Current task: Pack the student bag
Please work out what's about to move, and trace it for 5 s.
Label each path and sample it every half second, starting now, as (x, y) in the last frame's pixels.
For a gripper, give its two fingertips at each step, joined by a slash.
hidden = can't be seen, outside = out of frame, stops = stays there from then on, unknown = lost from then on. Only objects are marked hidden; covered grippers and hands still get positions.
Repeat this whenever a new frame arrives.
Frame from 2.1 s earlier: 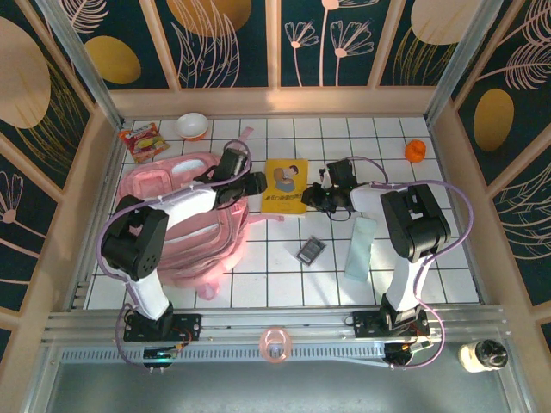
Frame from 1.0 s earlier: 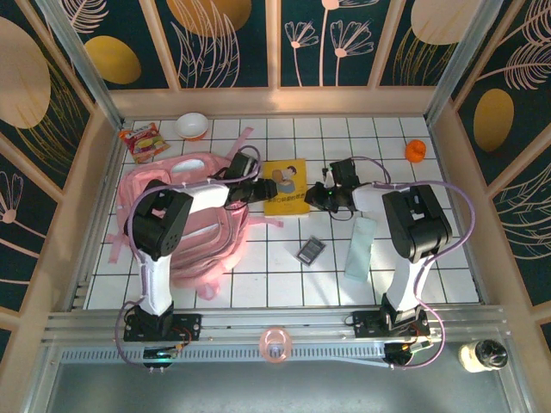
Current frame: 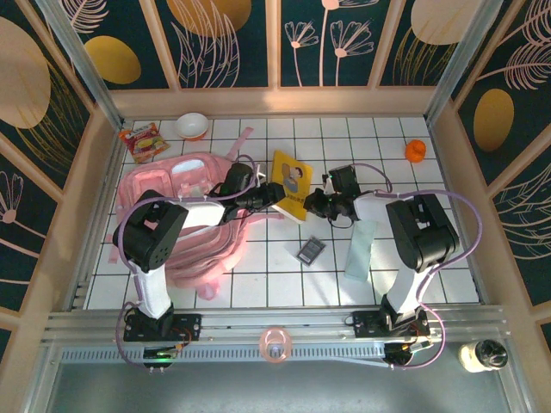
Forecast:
yellow picture book: (291, 186) (280, 171) (280, 165) (287, 168) (291, 174) (291, 195) (283, 219) (287, 214) (298, 208) (313, 201) (328, 194)
robot's left gripper: (281, 196)/(286, 193) (265, 188)/(268, 188) (265, 186)/(266, 187) (269, 186)/(270, 187) (267, 178)/(272, 186) (250, 172)/(263, 202) (257, 199)/(259, 226) (267, 213)/(268, 218) (273, 201)/(274, 205) (273, 188)/(278, 203) (217, 195)/(231, 218)
robot's right gripper: (304, 206)/(306, 207) (311, 174)/(320, 178) (320, 194)/(328, 189) (297, 203)/(304, 195) (299, 207)/(300, 205) (311, 222)/(313, 218) (308, 230)/(308, 226) (318, 211)/(329, 192) (321, 221)/(330, 202) (318, 216)/(319, 213) (344, 198)/(346, 198)

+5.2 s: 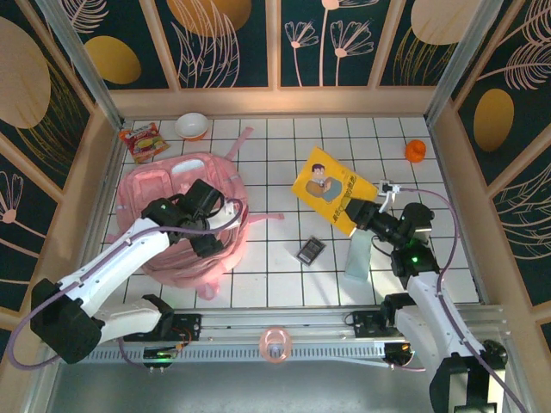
yellow picture book: (334, 191) (327, 194) (329, 197) (327, 207) (296, 217) hidden hidden hidden hidden hidden hidden
pink backpack: (182, 219) (184, 218) (200, 210) (242, 203) (249, 200) (251, 199) (251, 199) (248, 201) stops
small grey calculator: (311, 250) (311, 250) (312, 250) (317, 248) (321, 246) hidden hidden hidden (322, 246) hidden hidden
robot's left gripper: (205, 219)/(216, 244) (193, 224)/(204, 248) (227, 214)/(227, 214) (259, 185)/(259, 185) (264, 178)/(264, 178) (267, 177)/(267, 177) (264, 178)/(264, 178) (264, 179)/(264, 179) (273, 205)/(273, 205) (255, 189)/(273, 196) (195, 200)/(212, 192)
robot's right gripper: (343, 199)/(345, 199) (335, 202)/(336, 202) (339, 202)/(341, 202) (332, 217)/(334, 218) (302, 223)/(304, 225) (276, 199)/(277, 202) (269, 197)/(276, 207) (288, 202)/(302, 212) (319, 203)/(335, 208) (293, 220)/(312, 209) (254, 264)/(256, 239)

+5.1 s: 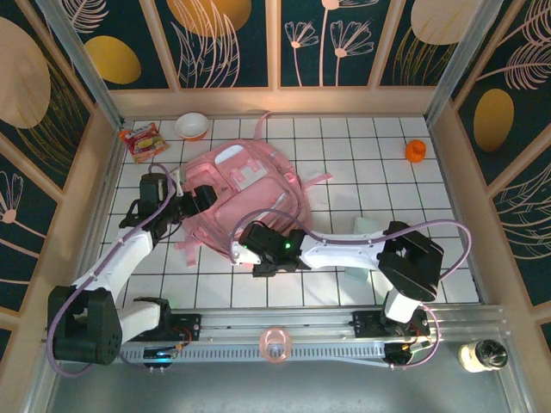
pink backpack: (245, 200) (246, 189) (246, 173) (246, 166) (246, 164) (246, 165) (246, 166) (246, 168) (246, 173) (247, 179) (247, 179)
robot's left gripper: (198, 201)/(214, 193) (199, 200)/(215, 192) (199, 197)/(213, 193) (193, 207)/(206, 208) (194, 203)/(207, 203) (206, 202)/(219, 202) (217, 196)/(217, 196) (231, 206)/(231, 206) (253, 215)/(253, 215) (245, 228)/(245, 228) (244, 227)/(244, 227)
robot's right gripper: (258, 265)/(258, 240) (263, 250)/(262, 243) (272, 195)/(272, 194) (275, 180)/(276, 180) (273, 178)/(273, 178) (273, 178)/(273, 178) (276, 180)/(276, 179) (276, 189)/(276, 189) (271, 204)/(276, 197) (297, 223)/(313, 224) (295, 225)/(305, 235)

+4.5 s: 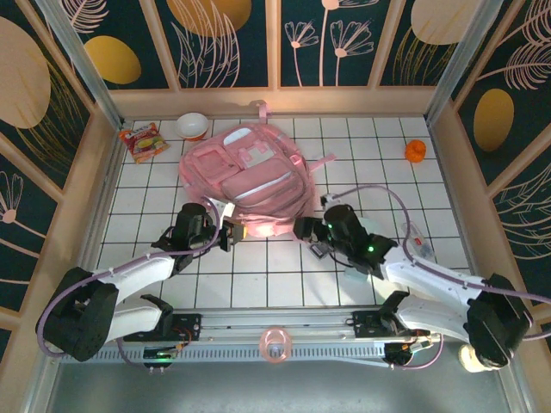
pink backpack: (247, 179) (247, 179) (247, 179) (246, 179) (244, 180) (245, 184) (247, 187) (249, 189) stops
robot's left gripper: (245, 228)/(245, 228) (244, 227)/(244, 227) (245, 227)/(246, 227) (253, 227)/(253, 227) (272, 229)/(277, 233) (246, 200)/(264, 221) (244, 221)/(251, 231) (255, 232)/(255, 232) stops
robot's right gripper: (297, 223)/(313, 223) (295, 225)/(305, 235) (288, 222)/(295, 232) (281, 222)/(281, 222) (282, 223)/(282, 223) (281, 230)/(281, 230) (285, 232)/(285, 232) (288, 238)/(296, 237) (272, 244)/(282, 241) (269, 232)/(275, 231) (270, 231)/(271, 231)

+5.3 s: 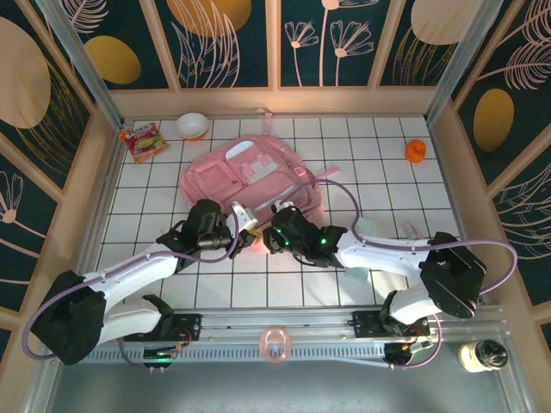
pink backpack: (251, 191) (250, 191) (245, 192) (245, 194) (253, 194) (264, 192) stops
robot's left gripper: (258, 233)/(258, 233) (253, 228)/(253, 229) (235, 220)/(245, 229) (208, 228)/(224, 221) (213, 225)/(228, 215) (209, 210)/(221, 197) (217, 239)/(225, 228) (220, 225)/(220, 225) stops
robot's right gripper: (267, 235)/(271, 234) (274, 231)/(274, 231) (279, 239)/(279, 239) (272, 253)/(272, 253) (252, 258)/(252, 258) (242, 247)/(242, 247) (239, 248)/(239, 248) (243, 247)/(243, 247) (269, 249)/(269, 249) (261, 251)/(265, 251) (261, 255)/(265, 255)

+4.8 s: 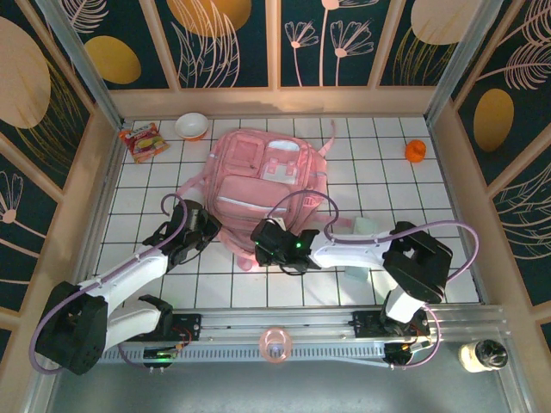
robot's left gripper: (217, 223)/(217, 223) (217, 223)/(217, 223) (212, 217)/(212, 217) (196, 209)/(205, 198) (221, 235)/(229, 225) (231, 236)/(235, 231) (227, 227)/(227, 227) (225, 217)/(225, 217) (225, 227)/(225, 227) (231, 232)/(231, 232) (242, 243)/(242, 243)
robot's right gripper: (261, 253)/(266, 253) (262, 257)/(265, 256) (260, 252)/(260, 252) (249, 252)/(249, 252) (246, 250)/(246, 250) (246, 251)/(246, 251) (280, 239)/(280, 239) (323, 214)/(323, 214) (320, 208)/(326, 209) (302, 234)/(313, 239) (290, 232)/(300, 237)

